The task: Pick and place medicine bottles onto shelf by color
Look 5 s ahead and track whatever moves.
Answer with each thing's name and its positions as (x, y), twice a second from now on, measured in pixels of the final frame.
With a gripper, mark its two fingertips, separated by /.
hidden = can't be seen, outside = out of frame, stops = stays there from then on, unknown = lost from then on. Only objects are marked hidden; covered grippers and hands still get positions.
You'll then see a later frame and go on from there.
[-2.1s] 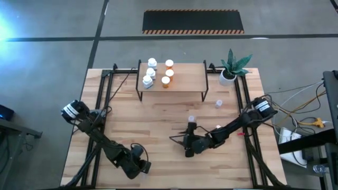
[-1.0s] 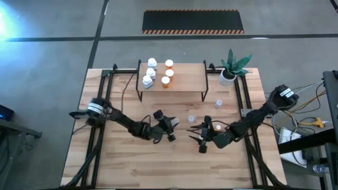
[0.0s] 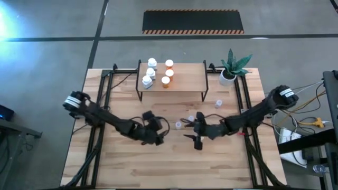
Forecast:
small clear bottle with green label: (178, 126) (178, 126) hidden hidden hidden hidden hidden hidden hidden hidden (158, 136)
robot's left gripper: (163, 119)/(168, 130) (156, 122)/(161, 132) (156, 124)/(162, 134) (156, 125)/(162, 135) (160, 126)/(165, 137) (163, 127)/(167, 138) (166, 126)/(168, 135) (166, 128)/(168, 136) (168, 131)/(168, 135) (163, 130)/(164, 134) (158, 134)/(159, 139)
robot's right gripper: (183, 135)/(184, 127) (178, 133)/(178, 122) (175, 130)/(175, 124) (175, 133)/(175, 124) (173, 133)/(174, 125) (173, 131)/(173, 127) (172, 135)/(172, 131) (170, 136)/(170, 132) (170, 137)/(169, 132) (174, 135)/(174, 126) (162, 138)/(163, 130)

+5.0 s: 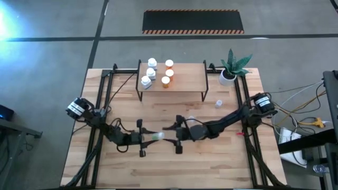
small clear bottle with green label: (158, 136) (157, 138) (161, 134) (176, 112) hidden hidden (184, 69) stops
robot's left gripper: (158, 134)/(159, 139) (159, 135)/(159, 141) (159, 135)/(159, 141) (153, 126)/(156, 134) (155, 125)/(158, 133) (155, 125)/(158, 133) (155, 125)/(158, 133) (156, 127)/(159, 135) (156, 134)/(157, 143) (156, 130)/(158, 138) (157, 113)/(160, 122)
robot's right gripper: (162, 138)/(163, 130) (159, 143)/(158, 136) (161, 142)/(160, 137) (182, 103)/(184, 99) (187, 71)/(189, 68) (186, 72)/(188, 69) (185, 73)/(188, 68) (187, 70)/(191, 64) (191, 99)/(194, 92) (191, 130)/(191, 122) (182, 123)/(183, 115)

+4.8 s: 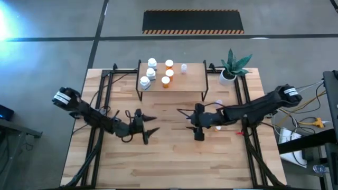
small clear bottle with pink label: (191, 120) (191, 120) (191, 120) (191, 120) (191, 120) (190, 120) (188, 121) (187, 121) (181, 120) (179, 116) (179, 117)
robot's left gripper: (157, 119)/(160, 128) (157, 108)/(160, 116) (157, 102)/(161, 110) (157, 111)/(158, 121) (156, 114)/(158, 122) (156, 111)/(159, 119) (156, 112)/(159, 119) (156, 112)/(159, 119) (162, 115)/(165, 124) (171, 112)/(175, 121) (177, 113)/(180, 121)
robot's right gripper: (186, 127)/(186, 120) (184, 121)/(186, 112) (190, 122)/(190, 114) (194, 123)/(196, 116) (191, 125)/(193, 118) (188, 124)/(190, 117) (189, 124)/(188, 117) (188, 128)/(187, 121) (181, 123)/(181, 120) (179, 119)/(179, 115) (179, 119)/(179, 115)

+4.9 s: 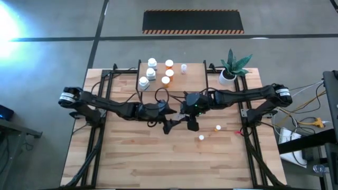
small clear bottle with pink label: (179, 117) (179, 117) (180, 113) (181, 108) (182, 107) (185, 103) (191, 96) hidden hidden hidden hidden
robot's left gripper: (176, 112)/(180, 121) (178, 116)/(179, 120) (177, 112)/(178, 116) (181, 105)/(181, 109) (180, 105)/(181, 108) (181, 105)/(181, 110) (168, 113)/(172, 120) (163, 115)/(167, 122) stops
robot's right gripper: (179, 119)/(179, 115) (179, 120)/(179, 115) (189, 116)/(188, 107) (189, 110)/(188, 102) (186, 110)/(185, 102) (183, 110)/(183, 105) (190, 97)/(191, 94) (181, 84)/(184, 81) (183, 82)/(186, 78) (184, 81)/(186, 77) (186, 80)/(188, 75)

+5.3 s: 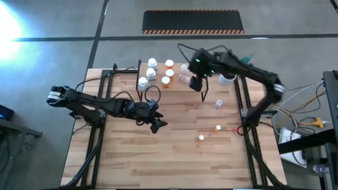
small clear bottle with pink label: (185, 78) (185, 78) (184, 78) (184, 77) (186, 78) (190, 92) (187, 105) (185, 105) (185, 105) (186, 101) (186, 98)
robot's left gripper: (163, 116)/(167, 123) (164, 116)/(168, 122) (165, 116)/(169, 122) (167, 115)/(170, 122) (167, 115)/(170, 122) (171, 103)/(173, 113) (181, 100)/(182, 111) (183, 99)/(184, 110) (184, 102)/(184, 107) (181, 96)/(183, 101) (182, 92)/(185, 97)
robot's right gripper: (190, 80)/(192, 74) (188, 83)/(191, 77) (185, 82)/(189, 76) (184, 80)/(187, 76) (188, 78)/(189, 75) (196, 92)/(197, 90) (192, 104)/(192, 101) (190, 104)/(190, 101) (190, 104)/(190, 101) (194, 103)/(194, 96) (191, 95)/(192, 90)

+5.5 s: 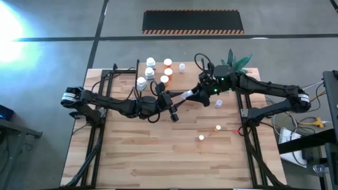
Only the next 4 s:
small clear bottle with pink label: (186, 95) (186, 90) (186, 87) hidden hidden hidden (181, 75) stops
robot's left gripper: (183, 93)/(186, 98) (180, 95)/(183, 101) (164, 96)/(168, 105) (162, 96)/(166, 105) (162, 99)/(166, 108) stops
robot's right gripper: (186, 97)/(187, 93) (189, 92)/(190, 90) (182, 83)/(184, 80) (179, 79)/(182, 76) (179, 77)/(182, 73) (180, 73)/(184, 67) (204, 87)/(208, 81) (220, 103)/(227, 99) (215, 102)/(221, 98)

